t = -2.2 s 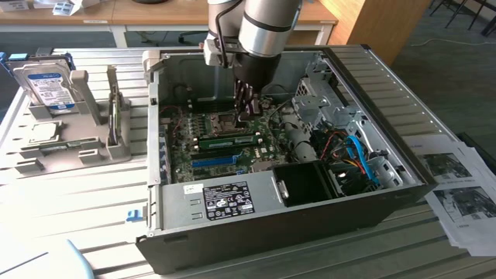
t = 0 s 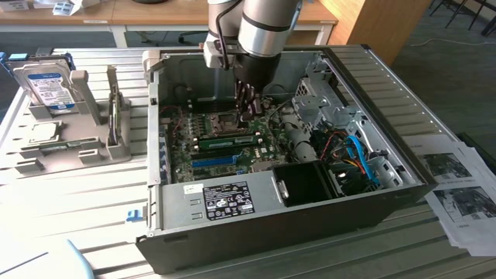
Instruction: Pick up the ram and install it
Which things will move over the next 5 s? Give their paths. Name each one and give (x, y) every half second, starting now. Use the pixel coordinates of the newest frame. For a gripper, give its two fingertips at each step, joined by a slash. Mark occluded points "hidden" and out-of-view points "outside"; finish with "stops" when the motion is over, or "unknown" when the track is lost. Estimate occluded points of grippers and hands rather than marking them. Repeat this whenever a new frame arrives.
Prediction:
black robot gripper: (242, 128)/(242, 122) (242, 128)/(242, 122) (243, 128)/(243, 122) (244, 128)/(243, 122) (244, 128)/(243, 122) (245, 125)/(244, 119) (246, 123)/(245, 117) (246, 120)/(246, 114) (247, 118)/(246, 111) (248, 115)/(247, 109) (248, 113)/(248, 107)

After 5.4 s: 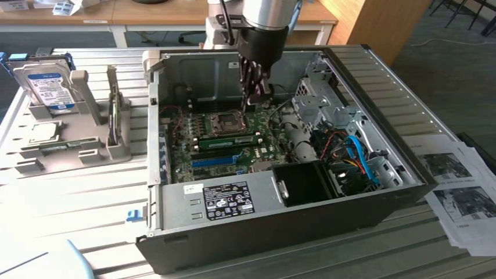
black robot gripper: (249, 112)/(248, 105) (249, 110)/(248, 103) (250, 108)/(249, 102) (250, 106)/(249, 100) (251, 104)/(250, 98) (251, 103)/(250, 96) stops

